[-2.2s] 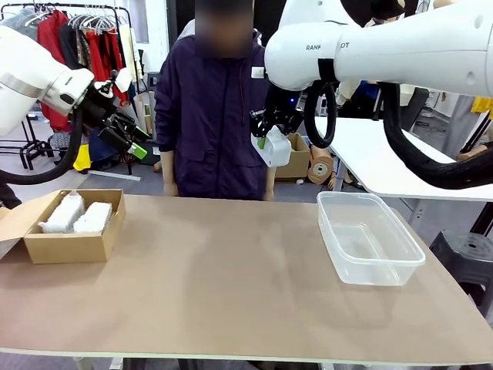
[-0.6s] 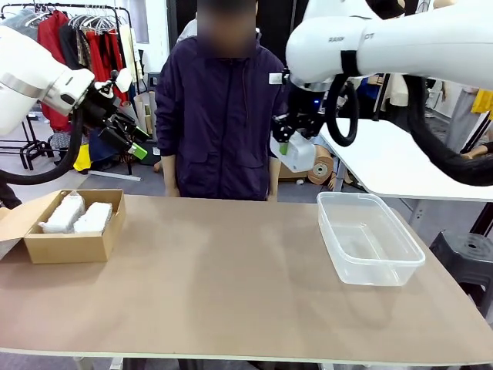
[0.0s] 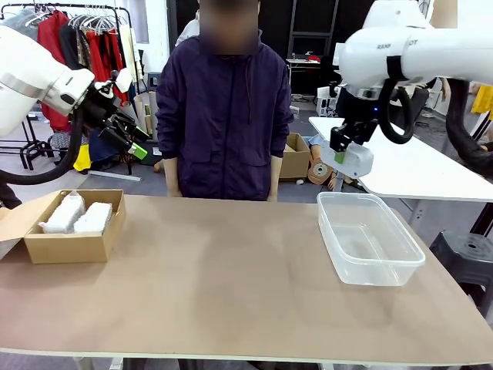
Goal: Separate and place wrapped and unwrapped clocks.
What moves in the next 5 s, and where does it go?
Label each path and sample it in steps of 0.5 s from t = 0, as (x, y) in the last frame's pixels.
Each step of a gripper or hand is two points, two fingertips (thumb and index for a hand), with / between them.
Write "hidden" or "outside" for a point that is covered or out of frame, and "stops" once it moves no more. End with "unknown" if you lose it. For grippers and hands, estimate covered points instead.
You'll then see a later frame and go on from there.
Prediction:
white rectangular clock: (347, 157) (364, 168) (377, 177) (376, 179) (376, 190) (371, 214) (364, 229) (362, 234) stops
robot's right gripper: (349, 157)/(336, 161) (375, 168)/(362, 173) (381, 176)/(368, 180) (380, 175)/(367, 180) (383, 192)/(371, 197) (375, 220)/(362, 223) (366, 227)/(352, 230) (365, 235)/(352, 238) (369, 232)/(356, 236) (371, 231)/(355, 235) (377, 225)/(352, 232)

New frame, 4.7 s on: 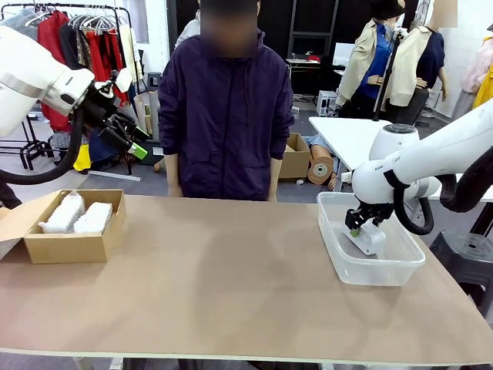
robot's right gripper: (373, 229)/(354, 234) (378, 219)/(353, 225) (382, 191)/(356, 196) (382, 186)/(357, 191) (382, 186)/(357, 191) (382, 186)/(357, 191) (382, 186)/(357, 191) (358, 175)/(338, 185) (309, 158)/(299, 172) (308, 153)/(309, 163) (312, 140)/(317, 143)

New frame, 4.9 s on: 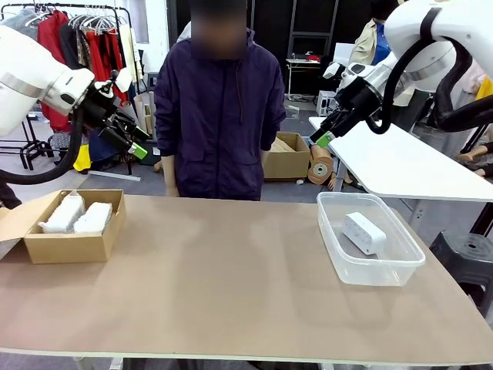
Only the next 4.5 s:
hand on the left: (179, 208)/(174, 217) (179, 208)/(174, 217) (177, 209)/(173, 218) (178, 208)/(173, 218) (178, 209)/(174, 218) (179, 210)/(174, 219) (179, 210)/(175, 220) (184, 209)/(179, 219) (190, 208)/(185, 217) (194, 207)/(190, 216)
hand on the right: outside outside outside (257, 209)/(260, 218) (258, 204)/(260, 213) (259, 199)/(261, 207) (260, 193)/(261, 201) (265, 191)/(265, 199) (270, 190)/(270, 198) (275, 190)/(273, 197)
robot's right gripper: (313, 142)/(319, 146) (314, 134)/(319, 140) (323, 146)/(328, 156) stops

